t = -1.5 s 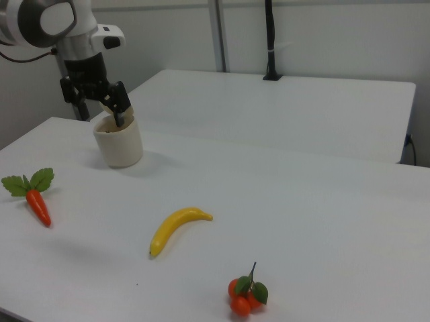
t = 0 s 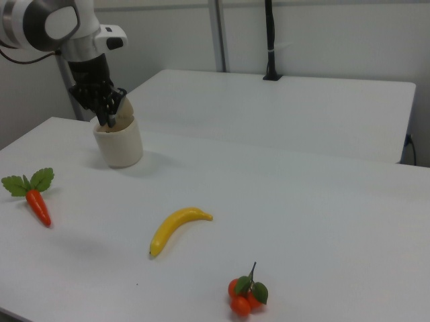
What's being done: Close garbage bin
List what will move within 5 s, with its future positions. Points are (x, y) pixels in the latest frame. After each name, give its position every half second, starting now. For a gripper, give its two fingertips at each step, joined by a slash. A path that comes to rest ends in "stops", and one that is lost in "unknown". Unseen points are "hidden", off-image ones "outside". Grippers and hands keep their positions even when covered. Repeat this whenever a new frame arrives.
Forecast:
gripper: (113, 125)/(106, 124) (113, 122)/(113, 122) (111, 92)/(111, 92) (118, 74)/(118, 74) (120, 79)/(120, 79) (119, 80)/(119, 80) (117, 86)/(117, 86) (117, 89)/(117, 89) (112, 95)/(112, 95) (111, 108)/(111, 108) (115, 122)/(115, 122)

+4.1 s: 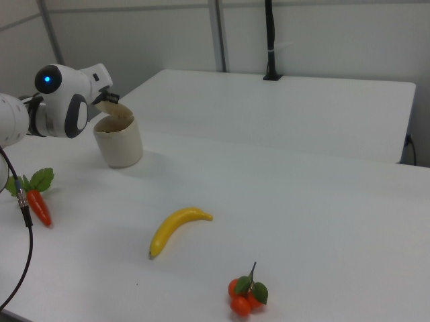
small cream garbage bin with hinged lid: (118, 135) (117, 138) (117, 140) (116, 141) stops
gripper: (112, 97)/(111, 97) (112, 111)/(112, 111) (115, 123)/(115, 123) (109, 124)/(109, 124) (102, 125)/(102, 125) (100, 127)/(100, 127) (100, 120)/(99, 119) (98, 125)/(82, 120) (90, 120)/(66, 111) (105, 122)/(76, 113) (123, 116)/(93, 109)

